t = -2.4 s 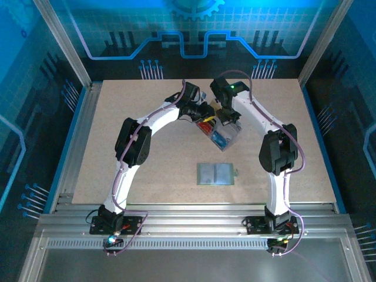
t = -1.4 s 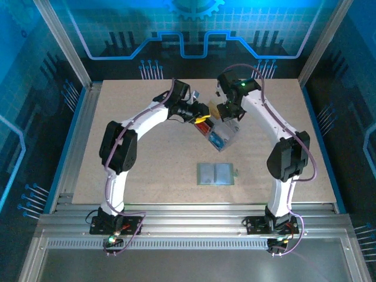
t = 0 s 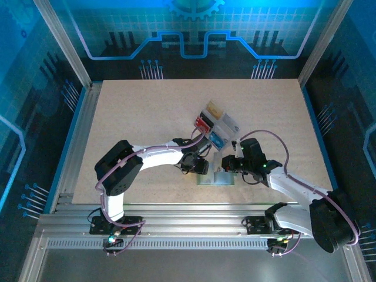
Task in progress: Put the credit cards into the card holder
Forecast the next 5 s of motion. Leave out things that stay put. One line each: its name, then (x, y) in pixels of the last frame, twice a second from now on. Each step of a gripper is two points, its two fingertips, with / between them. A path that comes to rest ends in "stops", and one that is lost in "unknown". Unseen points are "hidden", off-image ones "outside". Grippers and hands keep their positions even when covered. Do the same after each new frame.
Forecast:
white credit card: (217, 162) (218, 165) (218, 167) (218, 169) (216, 169) (215, 170) (208, 166) (206, 166) (211, 173) (209, 173) (206, 174)
robot's right gripper: (222, 162)/(222, 162) (222, 165)/(222, 165) (222, 165)/(222, 165) (222, 169)/(222, 169) (220, 169)/(220, 169) (219, 170)/(219, 170) (214, 166)/(214, 166) (211, 166)/(211, 166) (214, 172)/(214, 172) (211, 174)/(211, 174) (208, 175)/(208, 175)

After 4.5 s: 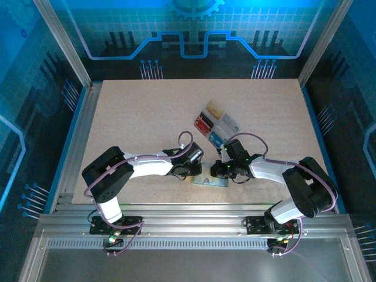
white credit card: (209, 173) (206, 174) (204, 175) stops
robot's left gripper: (192, 171)/(198, 171) (192, 172)/(198, 171) (189, 177)/(197, 176) (186, 181)/(191, 181) (186, 181)/(191, 181) (186, 181)/(191, 181) (184, 184)/(188, 183) (183, 184)/(187, 184) (184, 179)/(189, 179) (186, 182)/(191, 181) (185, 182)/(191, 182)
robot's right gripper: (211, 174)/(211, 174) (208, 175)/(208, 175) (208, 175)/(213, 176) (212, 174)/(212, 174) (207, 177)/(207, 177) (205, 175)/(208, 174) (212, 170)/(218, 168) (214, 174)/(218, 173) (220, 174)/(220, 174) (214, 169)/(214, 169) (195, 171)/(203, 169)

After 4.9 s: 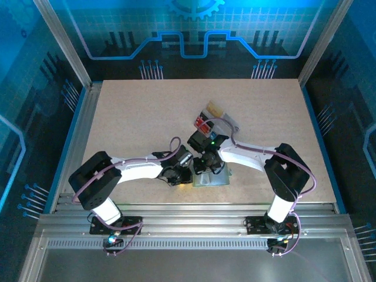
robot's left gripper: (185, 182)/(190, 182) (181, 185)/(189, 184) (175, 164)/(188, 161) (200, 130)/(213, 125) (202, 128)/(215, 123) (201, 130)/(214, 125) stops
robot's right gripper: (199, 171)/(205, 170) (188, 158)/(201, 155) (224, 123)/(240, 121) (226, 121)/(241, 117) (228, 120)/(242, 116) (230, 119)/(240, 115) (231, 118)/(238, 115) (233, 117)/(237, 115) (234, 117)/(236, 116) (233, 116)/(233, 116) (228, 117)/(228, 117)

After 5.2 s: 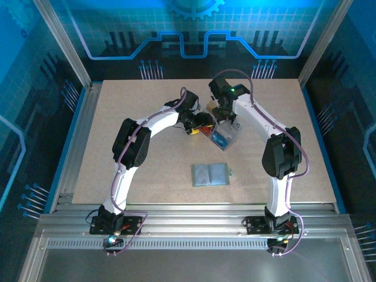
green card holder with clear sleeves: (210, 175) (210, 175) (210, 175) (210, 175) (210, 175) (209, 175) (208, 176) (207, 176) (204, 177) stops
white credit card: (230, 123) (229, 125) (222, 147) (217, 157) (212, 165) (211, 166) (210, 167) (209, 168) (208, 170) (206, 171) (205, 174)
robot's left gripper: (198, 131)/(211, 126) (197, 127)/(210, 121) (185, 156)/(201, 156) (184, 171)/(200, 173) (184, 172)/(196, 173) (184, 172)/(195, 172) (184, 172)/(195, 172) (184, 172)/(194, 172) (185, 172)/(192, 172) stops
robot's right gripper: (226, 117)/(226, 117) (226, 117)/(226, 117) (224, 143)/(224, 143) (220, 163)/(220, 163) (216, 161)/(216, 161) (215, 162)/(215, 162) (214, 162)/(214, 162) (213, 164)/(213, 164) (214, 166)/(214, 166) (212, 168)/(212, 168) (212, 170)/(212, 170)

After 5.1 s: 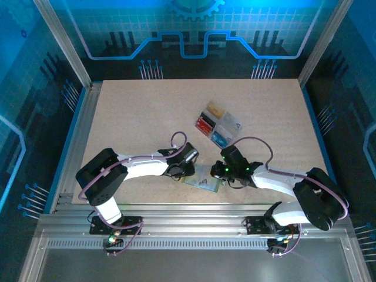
white credit card: (205, 175) (204, 175) (203, 176) (200, 176) (197, 175) (196, 175) stops
robot's left gripper: (185, 173)/(191, 172) (185, 173)/(190, 173) (185, 174)/(190, 173) (185, 174)/(190, 173) (185, 174)/(191, 172) (184, 173)/(194, 170) (181, 179)/(191, 176) stops
robot's right gripper: (212, 172)/(212, 172) (213, 173)/(213, 173) (210, 175)/(210, 175) (206, 173)/(206, 173) (202, 171)/(202, 171) (199, 168)/(200, 168) (196, 165)/(201, 165) (204, 166)/(210, 165) (206, 169)/(213, 168) (207, 169)/(210, 169) (209, 166)/(209, 166)

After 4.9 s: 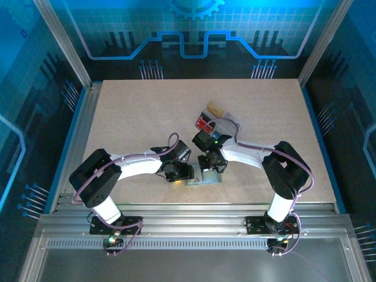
robot's left gripper: (180, 180)/(190, 178) (181, 180)/(191, 178) (171, 185)/(182, 182) (157, 175)/(171, 170) (185, 142)/(199, 137) (199, 127)/(214, 122) (199, 130)/(214, 126) (198, 133)/(213, 128) stops
robot's right gripper: (208, 167)/(208, 167) (199, 167)/(200, 167) (187, 167)/(193, 167) (184, 155)/(195, 153) (226, 124)/(243, 121) (227, 121)/(242, 117) (231, 119)/(241, 115) (230, 117)/(242, 113) (230, 119)/(241, 115) (232, 117)/(241, 114) (234, 116)/(240, 114)

